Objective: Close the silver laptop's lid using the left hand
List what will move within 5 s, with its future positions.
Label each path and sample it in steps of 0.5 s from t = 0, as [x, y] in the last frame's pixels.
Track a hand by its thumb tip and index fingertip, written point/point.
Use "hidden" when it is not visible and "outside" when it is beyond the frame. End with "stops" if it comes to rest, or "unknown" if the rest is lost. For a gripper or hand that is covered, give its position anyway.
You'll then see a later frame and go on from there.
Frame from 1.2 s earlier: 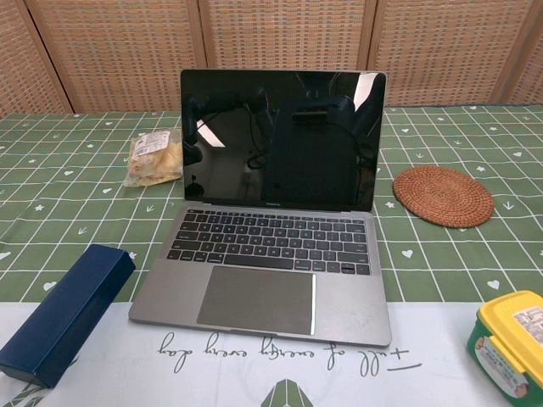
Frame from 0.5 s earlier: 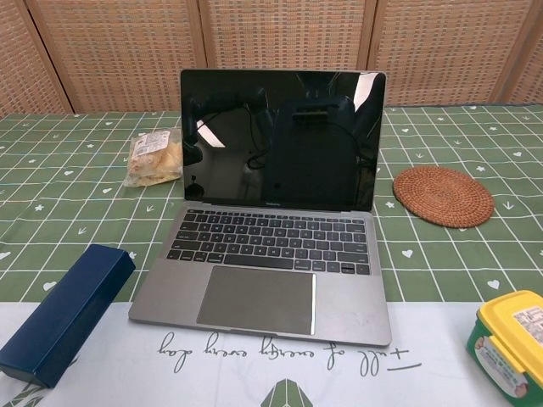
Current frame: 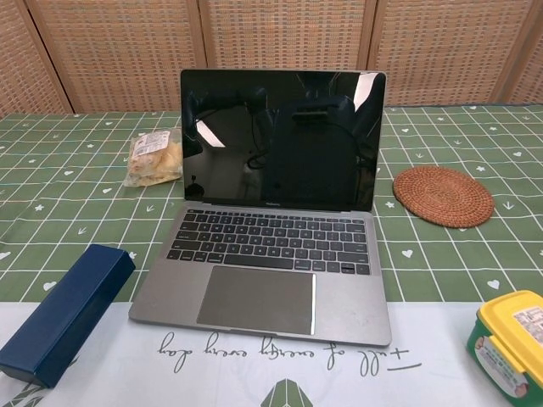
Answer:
silver laptop: [271, 210] [271, 210] [271, 210] [271, 210] [272, 210] [273, 210] [273, 215] [270, 248] [268, 274] stops
five-fingered robot hand: outside [72, 56]/[132, 36] [193, 40]/[239, 31] [250, 44]/[285, 48] [269, 56]/[294, 71] [279, 59]/[294, 80] [281, 64]/[294, 92] [262, 120]/[274, 161] [241, 197]/[252, 242] [231, 234]/[249, 263] [197, 213]/[231, 200]

